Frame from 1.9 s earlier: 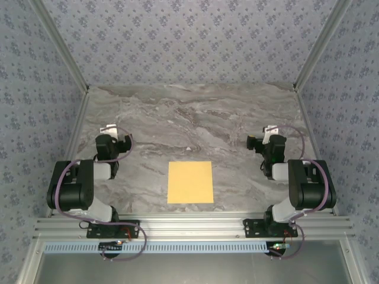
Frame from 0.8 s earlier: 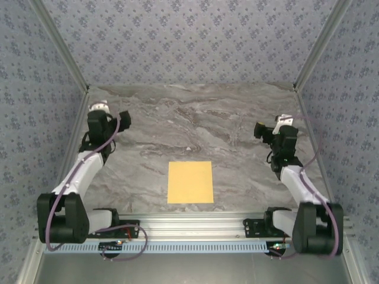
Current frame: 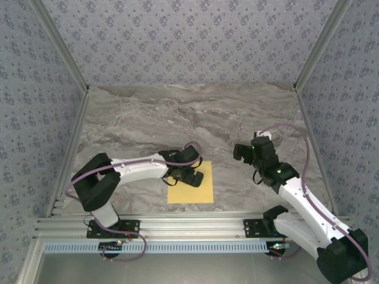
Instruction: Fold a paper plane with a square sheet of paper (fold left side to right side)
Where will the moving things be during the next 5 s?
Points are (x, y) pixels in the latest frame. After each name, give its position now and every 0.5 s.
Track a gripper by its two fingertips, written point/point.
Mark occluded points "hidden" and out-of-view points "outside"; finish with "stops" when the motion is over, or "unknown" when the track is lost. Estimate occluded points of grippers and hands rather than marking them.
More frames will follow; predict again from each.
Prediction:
yellow paper sheet: (190, 182) (190, 181) (194, 176) (195, 174) (195, 174) (197, 173) (199, 163) (196, 148) stops
robot's left gripper: (177, 172)/(196, 179) (180, 170)/(199, 177) (184, 157)/(202, 164) (187, 144)/(205, 151) (176, 173)/(194, 174) (191, 179)/(206, 178) (194, 168)/(208, 165) (191, 153)/(205, 151) (182, 157)/(195, 155) stops
robot's right gripper: (238, 147)/(260, 151) (239, 148)/(261, 151) (239, 150)/(261, 153) (235, 151)/(257, 154) (211, 155)/(230, 155) (212, 152)/(232, 152) (222, 149)/(243, 151) (224, 152)/(244, 155) (206, 131)/(221, 132) (197, 133)/(212, 134) (191, 145)/(204, 144)

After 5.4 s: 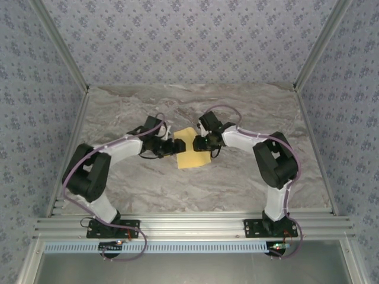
yellow paper sheet: (192, 148) (199, 133) (192, 127) (191, 130) (191, 144) (192, 153) (195, 153) stops
robot's left gripper: (173, 154)/(185, 150) (159, 138)/(167, 133) (170, 127)/(175, 126) (173, 126)/(173, 126) (175, 150)/(175, 150) (176, 150)/(180, 148) (191, 147)/(197, 144) (194, 148)/(196, 147) (191, 149)/(195, 148) (183, 151)/(192, 149) (187, 154)/(196, 153)
robot's right gripper: (195, 148)/(201, 148) (197, 134)/(200, 135) (192, 126)/(193, 126) (202, 127)/(209, 129) (208, 148)/(213, 149) (202, 160)/(206, 161) (204, 158)/(209, 159) (198, 142)/(203, 146) (198, 145)/(199, 145) (203, 149)/(203, 149) (203, 148)/(206, 149)

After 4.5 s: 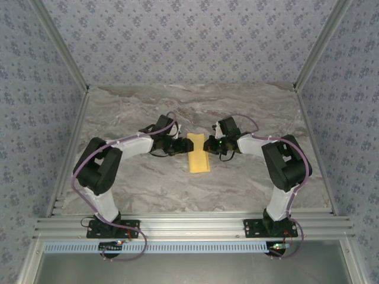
robot's right gripper: (203, 149)/(203, 149) (203, 148)/(207, 149) (218, 146)/(227, 148) (220, 148)/(230, 151) (218, 148)/(230, 151) (216, 149)/(225, 151) (204, 153)/(205, 154) (204, 156)/(205, 157) (204, 156)/(205, 157) (203, 156)/(205, 156) (204, 150)/(207, 151)

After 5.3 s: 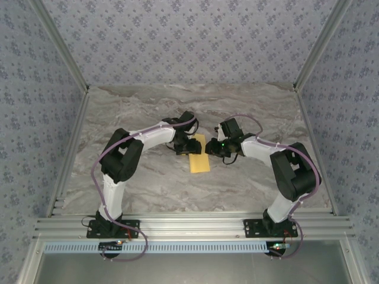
robot's left gripper: (187, 154)/(197, 154) (187, 154)/(197, 154) (187, 154)/(197, 154) (187, 154)/(197, 154) (189, 144)/(197, 143) (197, 150)/(201, 149) (190, 154)/(194, 153) (186, 148)/(190, 147) (195, 153)/(198, 152) stops
robot's right gripper: (205, 152)/(208, 152) (205, 152)/(208, 153) (202, 155)/(205, 156) (204, 157)/(206, 157) (203, 157)/(206, 158) (203, 157)/(206, 158) (203, 157)/(206, 158) (203, 157)/(206, 158) (203, 157)/(205, 158) (204, 143)/(206, 144) (198, 140)/(199, 140)

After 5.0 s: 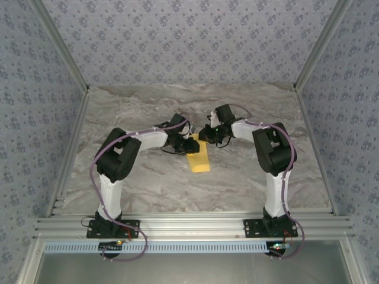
robot's left gripper: (194, 153)/(198, 152) (192, 157)/(197, 156) (193, 157)/(198, 155) (193, 165)/(198, 164) (198, 175)/(203, 175) (197, 184)/(202, 184) (195, 162)/(200, 161) (197, 165)/(202, 164) (197, 165)/(202, 164) (197, 165)/(202, 163) (197, 159)/(202, 158)
robot's right gripper: (198, 139)/(199, 140) (198, 142)/(199, 142) (198, 142)/(199, 142) (198, 144)/(199, 144) (197, 146)/(199, 146) (197, 146)/(199, 146) (198, 145)/(199, 146) (197, 143)/(199, 144) (210, 139)/(214, 141) (208, 167)/(210, 168) (209, 167)/(211, 168)

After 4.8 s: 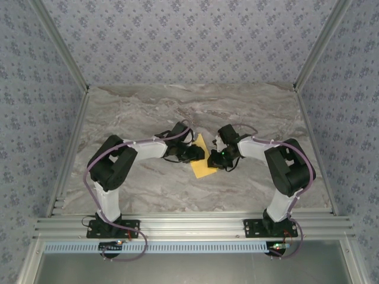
robot's left gripper: (198, 160)/(204, 158) (196, 158)/(201, 156) (187, 142)/(191, 140) (179, 134)/(185, 131) (157, 144)/(167, 140) (148, 153)/(160, 149) (148, 154)/(159, 150) (166, 157)/(173, 153) (189, 148)/(194, 146) (188, 151)/(193, 149) (188, 151)/(193, 150)
robot's right gripper: (209, 167)/(211, 168) (209, 167)/(211, 168) (210, 168)/(211, 168) (207, 165)/(214, 166) (204, 164)/(223, 162) (199, 170)/(219, 168) (187, 175)/(207, 173) (195, 162)/(213, 163) (207, 160)/(223, 166) (208, 159)/(222, 165) (203, 154)/(211, 159)

